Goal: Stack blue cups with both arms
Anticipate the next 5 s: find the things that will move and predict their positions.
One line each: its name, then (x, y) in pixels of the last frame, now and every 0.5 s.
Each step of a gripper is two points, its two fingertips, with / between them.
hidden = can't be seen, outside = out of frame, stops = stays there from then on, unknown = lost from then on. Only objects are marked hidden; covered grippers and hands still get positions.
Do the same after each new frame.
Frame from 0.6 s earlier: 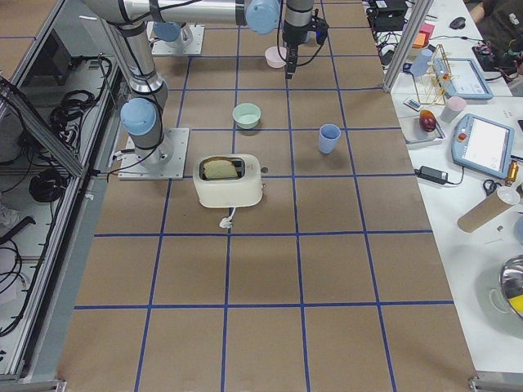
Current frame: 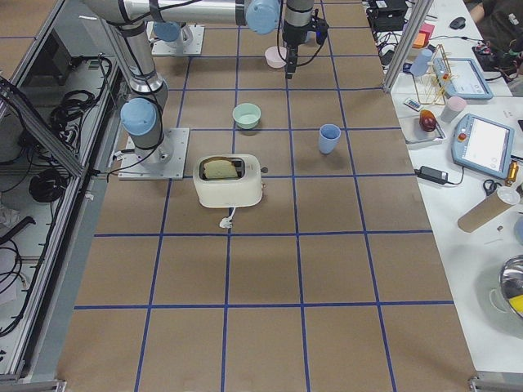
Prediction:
blue cup: hidden hidden hidden hidden hidden hidden (305, 29) (307, 27) (312, 34) (312, 53) (305, 78)
right gripper: (288, 79)/(289, 74) (291, 81)/(292, 76) (294, 83)/(294, 78) (304, 95)/(305, 90) (317, 112)/(318, 107) (328, 132)/(327, 126) (334, 148)/(333, 140) (331, 153)/(330, 145) (328, 154)/(328, 148) (329, 149)/(329, 146) (331, 144)/(331, 140)
left gripper: outside outside outside outside outside outside (309, 26)/(309, 22) (310, 25)/(310, 22) (315, 33)/(315, 30) (314, 51)/(314, 47) (307, 74)/(306, 69)

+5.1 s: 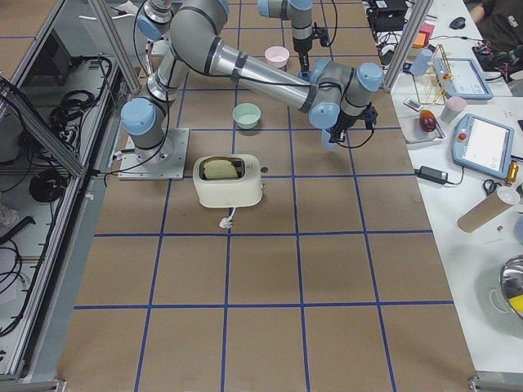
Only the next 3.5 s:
blue cup: (329, 136) (324, 108) (320, 79) (314, 64) (308, 63) (306, 69) (306, 75) (306, 74)
right gripper: (332, 143)/(332, 140) (326, 114)/(326, 111) (320, 85)/(320, 82) (314, 69)/(314, 65) (307, 67)/(307, 64) (306, 70)/(306, 66) (307, 74)/(307, 68) (315, 76)/(315, 70)

